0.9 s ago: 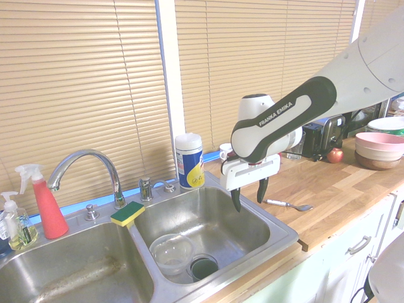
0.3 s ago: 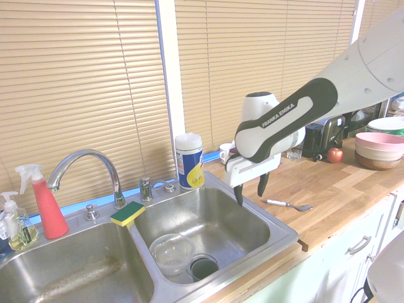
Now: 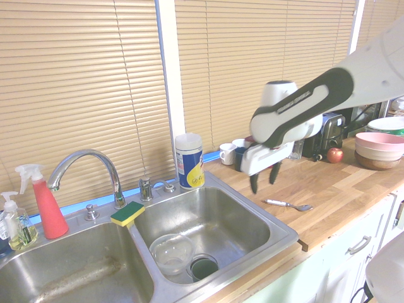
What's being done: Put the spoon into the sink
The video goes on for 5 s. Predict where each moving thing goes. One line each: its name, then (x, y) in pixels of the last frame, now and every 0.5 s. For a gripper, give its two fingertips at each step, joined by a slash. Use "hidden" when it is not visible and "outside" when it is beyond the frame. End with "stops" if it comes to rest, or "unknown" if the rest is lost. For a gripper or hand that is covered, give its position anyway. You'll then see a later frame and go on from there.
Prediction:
metal spoon with white handle: (288, 205) (288, 205) (288, 205) (288, 205) (288, 205) (288, 205) (283, 206) (260, 209) (238, 211) (220, 235) (219, 246)
robot gripper: (255, 193)/(271, 184) (275, 189)/(286, 180) (275, 199)/(285, 189) (278, 205)/(287, 195) (278, 207)/(284, 199) (278, 206)/(282, 201) (272, 205)/(275, 203) (249, 207)/(252, 204) (226, 209)/(229, 206) (208, 236)/(210, 232) (210, 247)/(213, 244)

